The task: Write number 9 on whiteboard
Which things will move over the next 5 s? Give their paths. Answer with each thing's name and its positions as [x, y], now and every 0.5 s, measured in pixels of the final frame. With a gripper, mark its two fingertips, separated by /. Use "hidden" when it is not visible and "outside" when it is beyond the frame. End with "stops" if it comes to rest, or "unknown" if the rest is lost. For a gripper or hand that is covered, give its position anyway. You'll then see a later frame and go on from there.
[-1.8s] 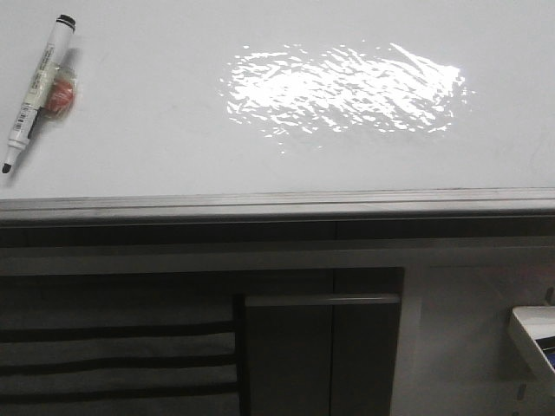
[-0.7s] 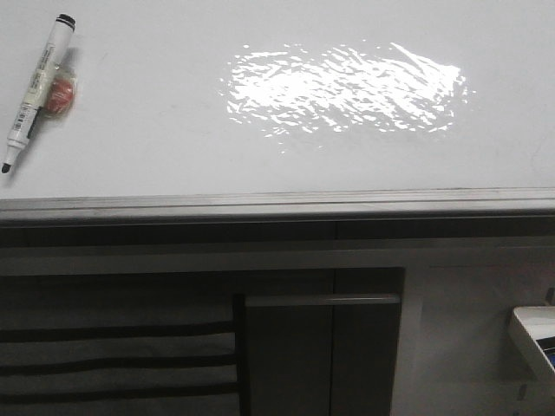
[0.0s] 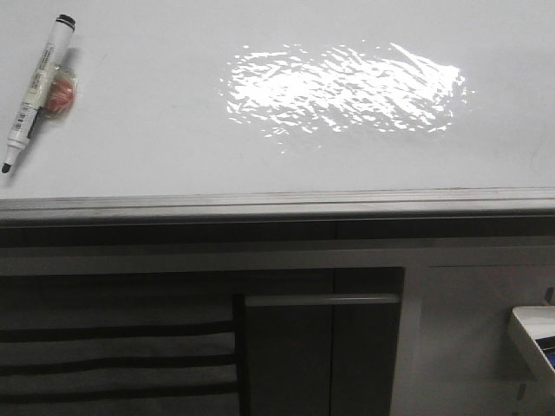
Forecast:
white marker with taped red magnet: [40, 92] [40, 92] [40, 92] [40, 92] [40, 92] [40, 92] [43, 92] [40, 91] [84, 91] [164, 94] [228, 81]
left gripper: outside outside outside outside outside [46, 125]/[12, 102] [56, 127]/[22, 103] [48, 129]/[17, 107] [68, 137]/[48, 106] [118, 150]/[111, 101] [165, 143]/[166, 80]

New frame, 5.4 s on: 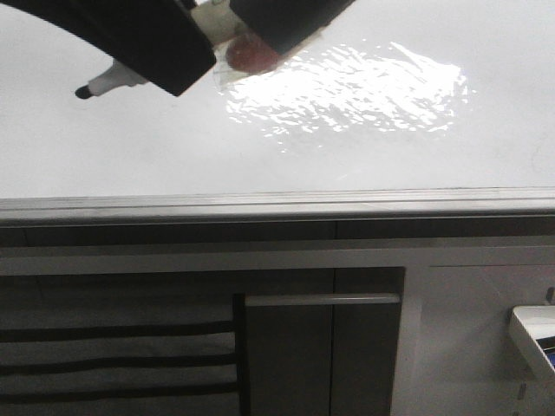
white marker with taped red magnet: [231, 24] [229, 33] [298, 23] [365, 22] [432, 27] [402, 47] [372, 71] [368, 95] [381, 123] [392, 7] [371, 8]
left gripper: [196, 77]/[187, 13] [182, 90]/[180, 24] [143, 59]/[153, 11] outside outside outside outside outside outside [182, 61]/[186, 14] [223, 61]/[221, 20]
right gripper: [260, 33]/[286, 47] [273, 28]/[295, 38] [338, 18]/[358, 25] [396, 16]/[420, 23] [449, 21]/[480, 29] [414, 40]/[443, 46] [382, 64]/[411, 70] [377, 89]/[407, 94] [390, 120]/[421, 121] outside outside

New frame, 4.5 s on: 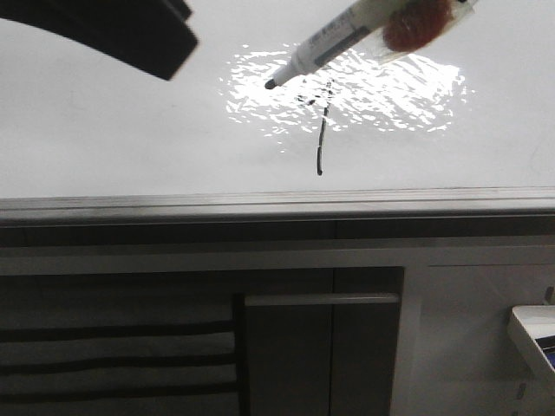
white marker with taped red magnet: [392, 7] [371, 8] [351, 9] [330, 10] [126, 40] [68, 76] [61, 80] stops
left gripper: [182, 61]/[186, 14] [223, 61]/[221, 20] [264, 62]/[257, 25] [305, 62]/[293, 31] [123, 81]/[115, 47] [74, 117]/[76, 62] [67, 122]/[71, 68] [29, 62]/[14, 21] outside outside outside

